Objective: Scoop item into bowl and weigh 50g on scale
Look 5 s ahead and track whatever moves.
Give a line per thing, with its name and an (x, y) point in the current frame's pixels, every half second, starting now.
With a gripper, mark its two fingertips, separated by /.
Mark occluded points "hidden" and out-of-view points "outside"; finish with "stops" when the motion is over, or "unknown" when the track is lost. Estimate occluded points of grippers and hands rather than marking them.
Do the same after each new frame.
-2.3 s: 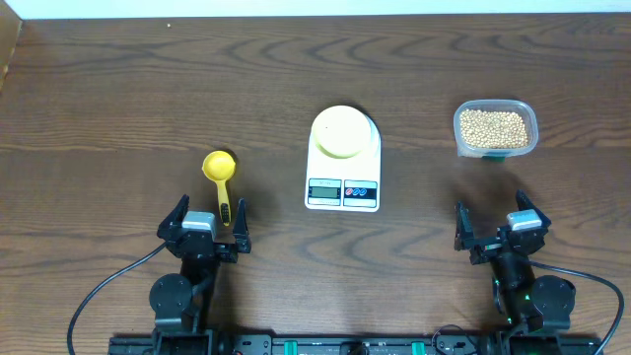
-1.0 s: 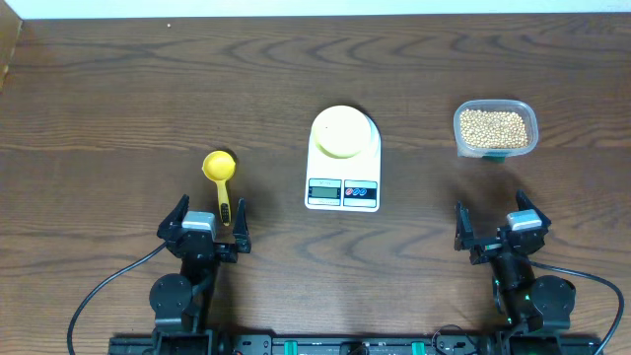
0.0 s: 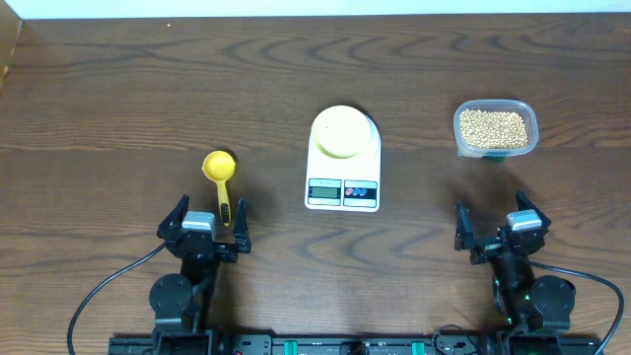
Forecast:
robot's left gripper: (189, 197)/(241, 202) (189, 197)/(241, 202) (189, 197)/(241, 202) (189, 197)/(241, 202) (189, 197)/(241, 202) (189, 197)/(241, 202) (189, 197)/(241, 202) (189, 197)/(241, 202) (186, 191)/(239, 197) (181, 180)/(235, 180) (217, 194)/(260, 187)

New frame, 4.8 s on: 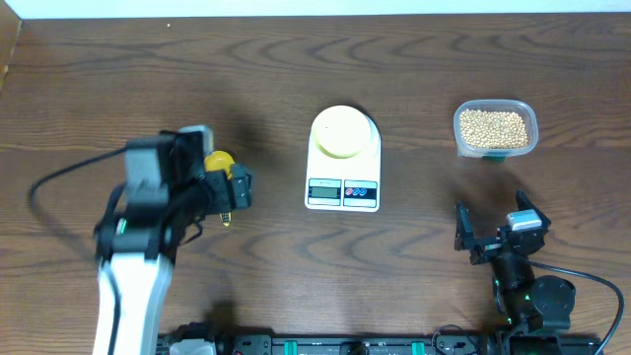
yellow plastic scoop: (220, 180) (220, 180) (220, 180) (220, 180) (220, 179) (223, 177) (230, 173) (227, 173) (225, 173) (223, 172) (221, 168)
robot's left gripper: (204, 180)/(251, 175) (223, 209)/(264, 200) (215, 201)/(256, 193) (213, 190)/(254, 183) (219, 186)/(247, 181) (223, 186)/(248, 180) (230, 185)/(250, 180) (217, 186)/(236, 179) (217, 183)/(233, 176) (217, 179)/(229, 174) (219, 178)/(227, 175)

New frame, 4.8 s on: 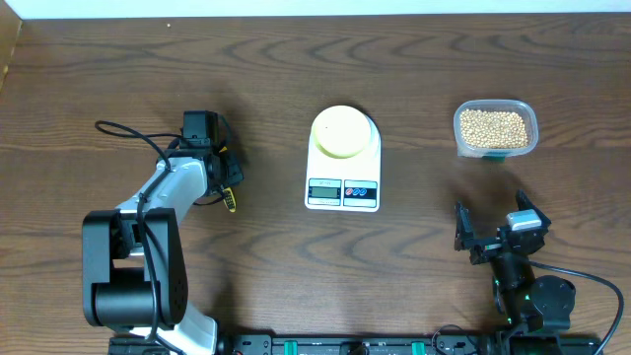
yellow plastic scoop: (222, 172) (221, 163) (219, 154) (219, 148) (209, 142) (210, 143) (211, 142) (219, 142) (237, 143) (251, 145) (257, 146)
robot's left gripper: (218, 179)/(228, 175) (221, 177)/(225, 175) (220, 154)/(223, 152) (227, 157)/(230, 154) (211, 150)/(214, 148) (212, 151)/(215, 148) (211, 145)/(214, 142) (229, 145)/(230, 141) (243, 146)/(243, 141) (259, 148)/(260, 144) (266, 149)/(266, 145)
robot's right gripper: (459, 203)/(513, 193) (459, 203)/(513, 193) (459, 203)/(513, 193) (459, 203)/(513, 193) (454, 204)/(506, 193) (460, 158)/(513, 139) (375, 136)/(398, 128) (320, 148)/(341, 137) (271, 174)/(304, 158) (267, 168)/(299, 161) (271, 162)/(292, 159)

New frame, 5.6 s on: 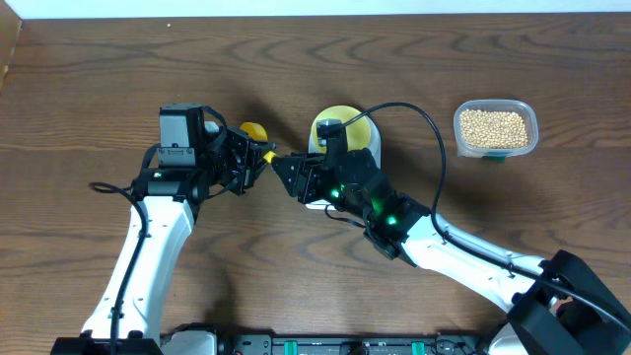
yellow plastic scoop: (262, 148) (270, 149) (269, 148) (288, 142) (337, 127) (408, 119) (485, 119) (530, 126) (527, 136) hidden hidden
robot's left gripper: (270, 150)/(271, 145) (279, 152)/(280, 148) (278, 152)/(279, 147) (274, 171)/(284, 127) (274, 171)/(284, 127) (274, 171)/(284, 127) (274, 171)/(284, 127) (274, 171)/(284, 127) (274, 171)/(284, 127) (269, 178)/(284, 136) (270, 195)/(306, 178)
robot's right gripper: (274, 161)/(290, 158) (277, 160)/(287, 159) (281, 159)/(281, 159) (293, 157)/(293, 157) (328, 124)/(328, 124) (446, 134)/(446, 134) (481, 122)/(481, 122) (533, 131)/(533, 131) (525, 138)/(525, 138) stops

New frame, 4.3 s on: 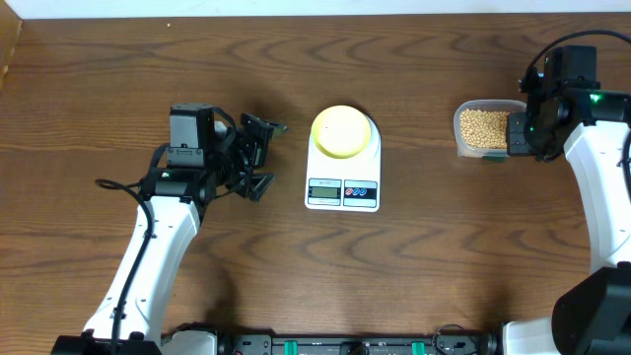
robot's left gripper: (272, 171)/(282, 127) (270, 186)/(299, 160) (280, 197)/(322, 193) (285, 196)/(329, 198) (283, 197)/(328, 201) (279, 200)/(323, 205) (278, 200)/(323, 205) (278, 200)/(323, 205) (281, 200)/(325, 210) (296, 194)/(337, 214) (346, 196)/(385, 217)
robot's right gripper: (524, 141)/(524, 141) (524, 142)/(524, 142) (520, 141)/(520, 141) (510, 145)/(510, 145) (505, 134)/(513, 134) (503, 141)/(533, 141) (514, 145)/(514, 145) (516, 117)/(516, 117) (492, 114)/(543, 114) stops

